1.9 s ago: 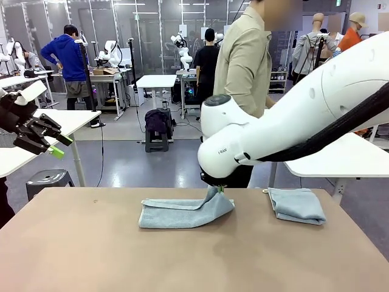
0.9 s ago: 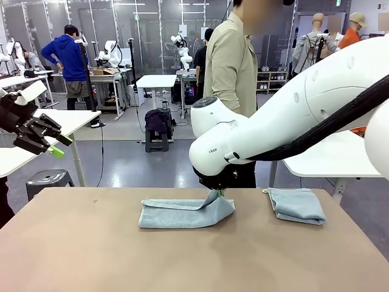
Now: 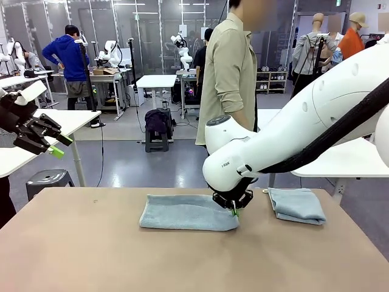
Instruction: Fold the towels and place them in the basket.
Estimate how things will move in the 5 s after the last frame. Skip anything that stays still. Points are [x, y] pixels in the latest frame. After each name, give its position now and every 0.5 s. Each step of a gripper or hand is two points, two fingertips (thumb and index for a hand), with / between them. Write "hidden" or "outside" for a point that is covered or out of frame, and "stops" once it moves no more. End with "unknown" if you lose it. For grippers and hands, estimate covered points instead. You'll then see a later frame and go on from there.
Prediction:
hand on the left: outside outside [220, 167]/[213, 171] [218, 168]/[211, 172] [218, 163]/[212, 168] [219, 155]/[215, 159] [211, 150]/[209, 154] [209, 147]/[207, 151] [186, 148]/[184, 153] [168, 150]/[166, 155] [160, 145]/[158, 150]
robot's right gripper: [239, 215]/[232, 215] [242, 213]/[229, 213] [242, 215]/[229, 214] [240, 216]/[227, 214] [237, 216]/[229, 215] [238, 216]/[230, 215] [235, 216]/[232, 216] [234, 216]/[233, 216] [235, 215]/[234, 215] [232, 200]/[231, 200] [209, 192]/[208, 192]

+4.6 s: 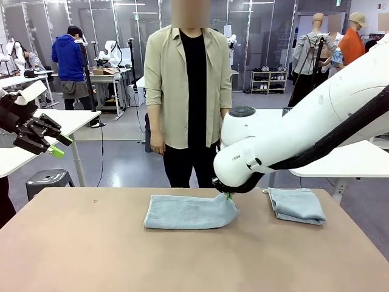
light blue towel: [191, 212] [184, 210] [177, 207] [173, 209] stops
hand on the left: [165, 150]/[163, 155] [159, 143]/[157, 148] [153, 136]/[151, 142] outside outside outside outside outside outside outside [175, 151]/[173, 156]
robot's right gripper: [228, 198]/[227, 198] [205, 191]/[204, 191] [180, 191]/[179, 191] [165, 197]/[164, 197] [159, 201]/[158, 201] [162, 204]/[151, 203] [165, 194]/[147, 193] [192, 182]/[170, 179] [216, 185]/[192, 183] stops

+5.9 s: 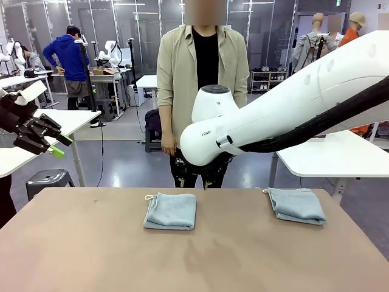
robot's right gripper: [204, 189]/[183, 185] [198, 197]/[178, 192] [201, 208]/[182, 203] [204, 209]/[185, 204] [204, 213]/[185, 208] [202, 215]/[186, 210] [194, 214]/[193, 213] [193, 214]/[192, 214] [192, 214]/[192, 214] [195, 214]/[186, 211] [196, 213]/[185, 210]

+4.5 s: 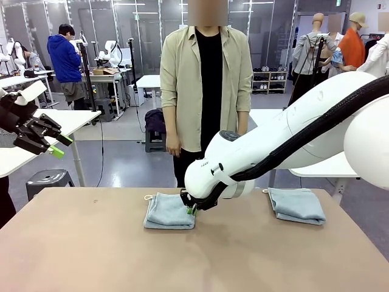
light blue towel: [171, 211] [171, 211] [171, 211] [171, 211] [171, 211] [171, 211] [186, 207] [205, 201] [234, 195] [264, 189] [277, 189]
hand on the left: [181, 151]/[179, 157] [180, 151]/[178, 157] [180, 152]/[178, 157] [181, 153]/[179, 158] [182, 153]/[180, 158] [184, 152]/[182, 158] [187, 151]/[185, 157] [190, 151]/[188, 156] [191, 151]/[189, 156] [190, 153]/[188, 158] [180, 155]/[178, 160]
hand on the right: outside outside outside outside outside outside outside outside outside [242, 153]/[243, 157] [233, 153]/[234, 157]
robot's right gripper: [195, 214]/[186, 211] [196, 213]/[185, 210] [196, 214]/[187, 212] [192, 214]/[192, 214] [192, 212]/[191, 212] [191, 213]/[191, 212] [194, 204]/[193, 204] [213, 184]/[212, 184] [240, 167]/[239, 167] [269, 166]/[268, 166] [282, 165]/[281, 165]

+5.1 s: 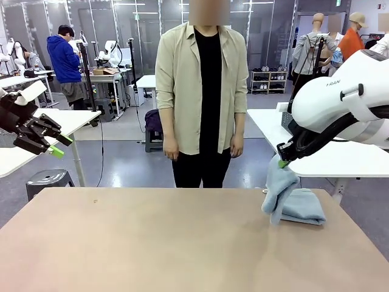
light blue towel: [279, 189] [277, 191] [275, 181] [275, 178] [280, 184] [286, 191] [292, 197] [298, 203] [301, 210] stops
hand on the left: [178, 156]/[176, 161] [169, 159]/[167, 164] [163, 162]/[162, 168] [165, 164]/[163, 169] [166, 164]/[164, 170] [166, 164]/[164, 170] [166, 164]/[165, 170] [167, 164]/[165, 170] [166, 164]/[165, 170] [169, 164]/[167, 170] [176, 163]/[174, 169]
hand on the right: [232, 153]/[233, 158] [222, 155]/[224, 159] [219, 156]/[220, 161] [218, 156]/[220, 161] [219, 156]/[220, 160] [220, 156]/[221, 160] [220, 156]/[222, 160] [220, 156]/[222, 160] [220, 155]/[221, 159] [222, 155]/[223, 160] [229, 156]/[230, 160]
robot's right gripper: [282, 165]/[281, 165] [280, 168]/[279, 168] [279, 158]/[278, 158] [280, 156]/[279, 156] [285, 161]/[284, 161] [292, 173]/[292, 173] [310, 185]/[309, 185] [322, 194]/[314, 193] [331, 190]/[316, 189] [343, 174]/[326, 172] [363, 144]/[338, 143]

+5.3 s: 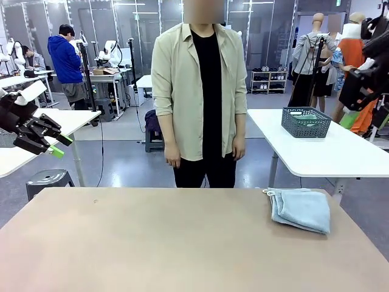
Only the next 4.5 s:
light blue towel: [301, 210] [301, 210] [301, 210] [301, 210] [301, 210] [301, 210] [301, 206] [297, 200] [301, 179] [308, 102]
light blue towel: [297, 206] [297, 206] [297, 206] [297, 206] [297, 206] [297, 206] [298, 206] [296, 204] [300, 183] [307, 108]
hand on the left: [180, 162]/[178, 168] [196, 162]/[194, 167] [205, 161]/[203, 167] [211, 165]/[209, 171] [215, 172]/[213, 178] [254, 182]/[249, 195] [276, 192]/[268, 203] [274, 191]/[269, 200] [289, 180]/[278, 193] [304, 109]/[306, 123]
hand on the right: [233, 156]/[235, 161] [248, 157]/[249, 162] [255, 160]/[255, 165] [261, 162]/[258, 167] [266, 163]/[261, 169] [300, 171]/[305, 180] [316, 186]/[325, 191] [306, 195]/[320, 199] [295, 164]/[308, 164] [298, 94]/[292, 102]
robot's left gripper: [63, 156]/[71, 144] [63, 156]/[71, 144] [63, 156]/[71, 144] [63, 156]/[71, 144] [63, 156]/[71, 144] [46, 96]/[53, 95] outside outside outside outside
robot's right gripper: [374, 126]/[345, 126] [380, 123]/[350, 123] [379, 125]/[349, 125] [379, 125]/[348, 125] [379, 124]/[348, 124] outside outside outside outside outside

